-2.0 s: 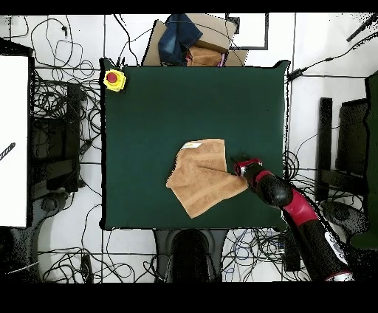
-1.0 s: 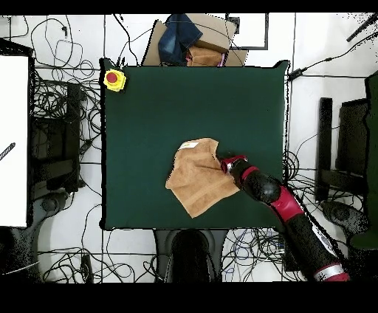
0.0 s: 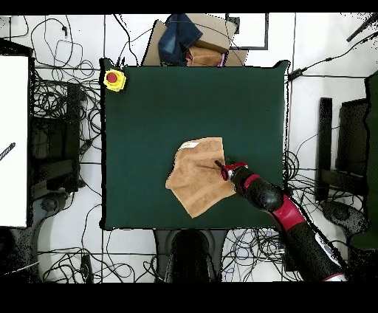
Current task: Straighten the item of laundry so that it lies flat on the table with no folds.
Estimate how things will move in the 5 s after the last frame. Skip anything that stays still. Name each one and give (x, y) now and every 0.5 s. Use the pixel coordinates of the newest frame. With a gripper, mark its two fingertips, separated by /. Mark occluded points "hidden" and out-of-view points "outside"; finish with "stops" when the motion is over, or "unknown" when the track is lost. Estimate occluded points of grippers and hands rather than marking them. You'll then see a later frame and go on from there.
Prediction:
gripper: (218, 161)/(225, 159) (215, 161)/(223, 158) (214, 159)/(222, 157) (214, 158)/(222, 156) (215, 157)/(223, 155) (215, 157)/(223, 154) (215, 157)/(223, 154) (215, 155)/(223, 153) (211, 152)/(219, 150) (208, 150)/(216, 148) (221, 151)/(229, 148)

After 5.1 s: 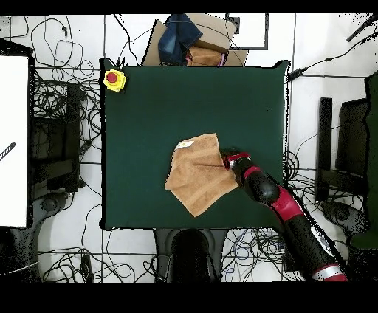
gripper: (225, 150)/(233, 148) (229, 152)/(237, 151) (226, 150)/(234, 149) (214, 151)/(222, 150) (207, 150)/(214, 149) (211, 149)/(219, 148) (208, 148)/(215, 146) (202, 146)/(209, 144) (195, 144)/(202, 143) (191, 146)/(198, 144) (192, 146)/(199, 144)

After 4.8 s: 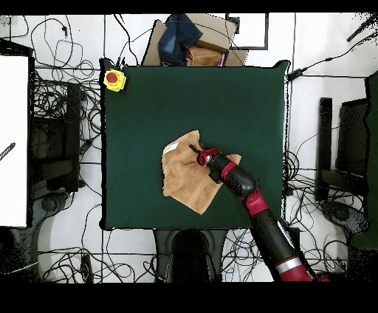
gripper: (192, 146)/(199, 144) (193, 145)/(199, 144) (194, 144)/(201, 142) (193, 137)/(201, 136) (192, 134)/(200, 133) (193, 134)/(198, 130) (195, 135)/(199, 130) stops

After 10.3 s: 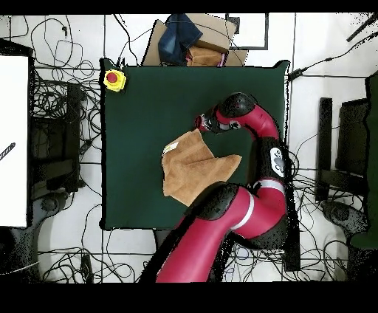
gripper: (193, 131)/(201, 132) (196, 131)/(202, 132) (195, 132)/(201, 132) (195, 132)/(201, 132) (195, 133)/(201, 132) (197, 132)/(202, 132) (199, 134)/(202, 133) (199, 137)/(202, 134) stops

